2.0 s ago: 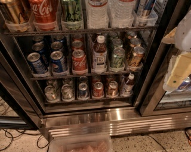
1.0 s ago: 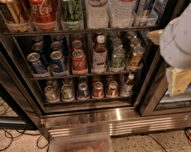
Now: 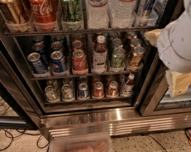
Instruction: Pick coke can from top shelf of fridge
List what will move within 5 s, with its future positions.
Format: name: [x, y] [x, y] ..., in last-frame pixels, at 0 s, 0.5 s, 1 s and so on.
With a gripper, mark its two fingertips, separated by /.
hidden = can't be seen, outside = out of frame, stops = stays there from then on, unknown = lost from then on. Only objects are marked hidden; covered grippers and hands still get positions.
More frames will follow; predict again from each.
robot gripper: [144, 34]/[172, 96] [140, 37]/[170, 94] [128, 44]/[163, 90] [114, 52]/[153, 85] [96, 65]/[140, 83] [82, 75]/[131, 82] [80, 78]/[129, 82] [59, 82]/[115, 73] [39, 86]/[102, 65] stops

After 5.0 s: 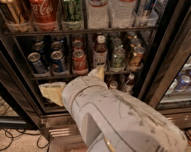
robot gripper: [39, 86]/[102, 65] [39, 86]/[102, 66] [41, 85]/[102, 66] [63, 81]/[118, 64] [65, 79]/[120, 60] [58, 73]/[117, 48] [50, 70]/[110, 42] [52, 67]/[113, 39] [58, 56]/[120, 28] [68, 54]/[124, 31] [72, 54]/[122, 34]

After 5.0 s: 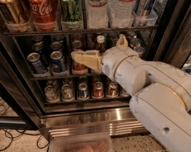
robot gripper: [72, 54]/[122, 34] [74, 39]/[127, 40] [79, 26]/[127, 47] [84, 18]/[125, 52] [82, 18]/[124, 52] [83, 16]/[123, 53] [87, 12]/[120, 56] [92, 20]/[111, 66] [98, 29]/[103, 75] [106, 24]/[99, 72] [118, 15]/[91, 64]

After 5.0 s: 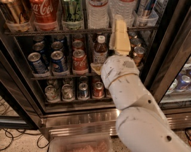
robot gripper: [118, 15]/[91, 64] [137, 9]/[99, 58] [139, 11]/[99, 58] [139, 8]/[93, 51] [139, 1]/[82, 34] [138, 1]/[75, 20] [135, 0]/[66, 7] [126, 0]/[56, 1] [124, 0]/[54, 3] [113, 8]/[46, 16] [102, 12]/[37, 24]

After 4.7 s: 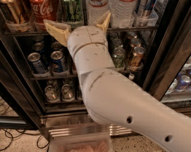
robot gripper: [110, 11]/[44, 20] [98, 13]/[34, 26] [87, 15]/[24, 31] [76, 16]/[16, 34] [62, 14]/[18, 30] [50, 17]/[27, 25] [48, 16]/[28, 24] [50, 11]/[25, 23] [51, 3]/[21, 16] [53, 2]/[23, 15] [54, 2]/[25, 15]

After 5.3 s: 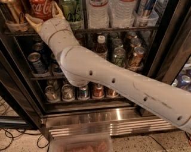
red Coca-Cola can: [43, 10] [43, 8] [42, 4] [41, 2] hidden hidden hidden hidden [35, 1] [38, 1] [46, 2]
robot gripper: [54, 2]/[26, 15] [55, 0]/[26, 10] [55, 0]/[24, 6] [54, 0]/[25, 3] [51, 0]/[23, 1] [49, 0]/[20, 0] outside outside outside outside outside

